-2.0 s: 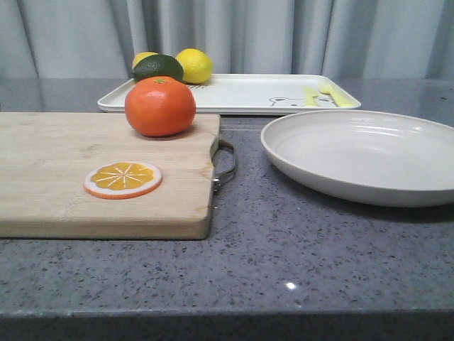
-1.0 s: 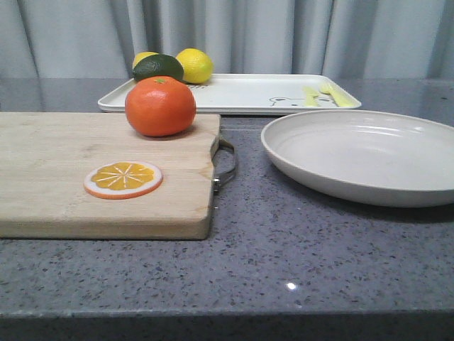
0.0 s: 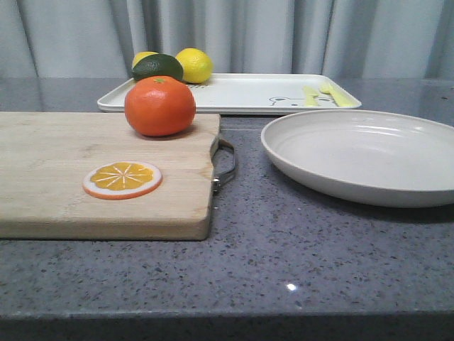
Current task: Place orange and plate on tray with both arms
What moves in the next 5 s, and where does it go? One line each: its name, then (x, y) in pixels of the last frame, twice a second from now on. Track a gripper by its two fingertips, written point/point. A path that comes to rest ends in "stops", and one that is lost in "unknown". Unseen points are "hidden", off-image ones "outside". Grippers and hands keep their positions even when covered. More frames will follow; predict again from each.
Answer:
whole orange: (160, 107) (160, 107) (160, 107) (160, 107) (160, 107) (160, 107) (160, 107) (161, 106) (190, 94) (293, 71) (361, 132)
robot's left gripper: outside outside outside outside outside (114, 39)/(163, 27) (148, 89)/(196, 80) (144, 102)/(189, 95) (166, 94)/(205, 85) (287, 62)/(337, 48) (340, 125)/(393, 119)

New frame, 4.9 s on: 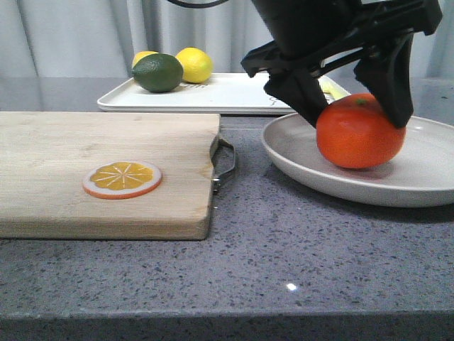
whole orange: (360, 131) (362, 134) (364, 136) (365, 139) (365, 139) (365, 139) (365, 139) (365, 139) (365, 139) (365, 139) (358, 141)
robot's left gripper: (340, 123)/(393, 117) (340, 120)/(402, 113) (342, 62)/(390, 50) outside outside outside outside outside stops
robot's right gripper: outside outside outside outside outside outside outside outside outside (443, 145)/outside (451, 143)/outside

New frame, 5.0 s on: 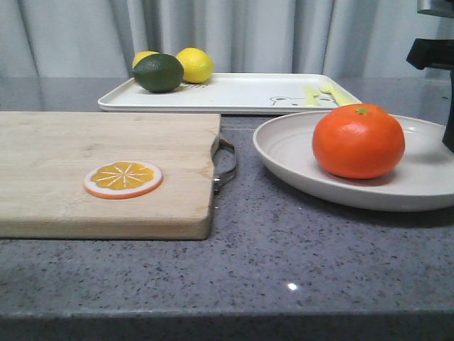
whole orange: (358, 141) (338, 112) (311, 66) (266, 45) (238, 60) (236, 66) (233, 72) (231, 77) stops
round white plate: (367, 160) (356, 128) (330, 80) (279, 58) (249, 69) (246, 76) (242, 82) (240, 87) stops
robot's right gripper: (451, 143)/outside (447, 139)/(451, 139) (411, 52)/(414, 53) (346, 46)/(349, 47) (306, 68)/(308, 69) (299, 82)/(301, 83) (296, 78)/(303, 82) (304, 62)/(312, 66) (327, 27)/(328, 27) outside outside

